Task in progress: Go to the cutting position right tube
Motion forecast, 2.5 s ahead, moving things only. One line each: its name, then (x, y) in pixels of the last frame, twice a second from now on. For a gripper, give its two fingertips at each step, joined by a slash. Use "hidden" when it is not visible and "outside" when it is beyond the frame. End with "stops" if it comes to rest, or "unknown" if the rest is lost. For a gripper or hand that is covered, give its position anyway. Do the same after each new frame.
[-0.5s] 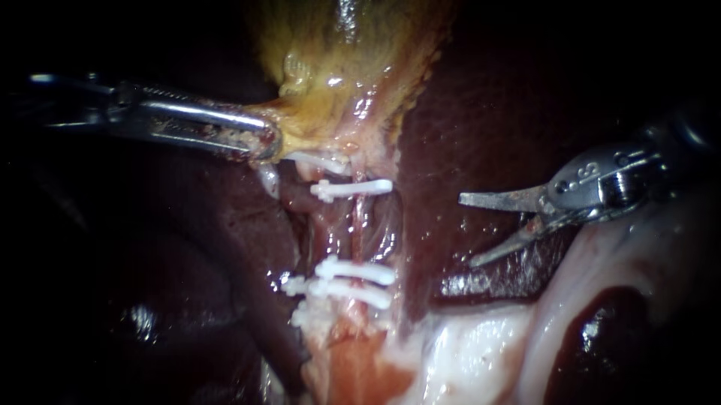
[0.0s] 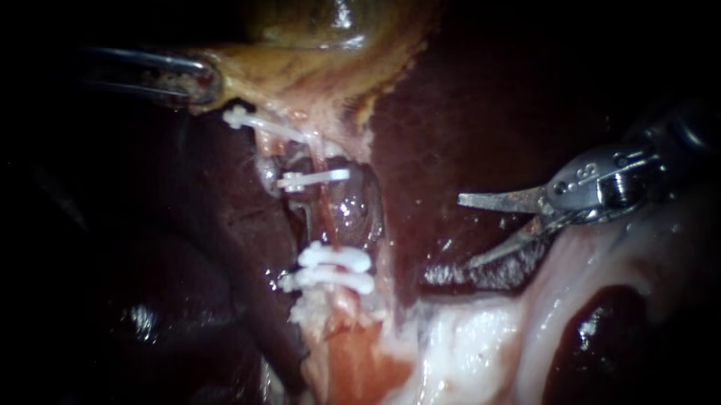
thin pink tube with white clips: (330, 225) (327, 220) (324, 216) (323, 212) (319, 215) (311, 221)
left gripper: (222, 80)/(217, 97) (218, 73)/(213, 90) (214, 66)/(208, 84) stops
right gripper: (458, 199)/(465, 266) (395, 194)/(389, 252) (332, 188)/(313, 239) (278, 190)/(265, 238) (248, 201)/(247, 253) (230, 216)/(239, 273)

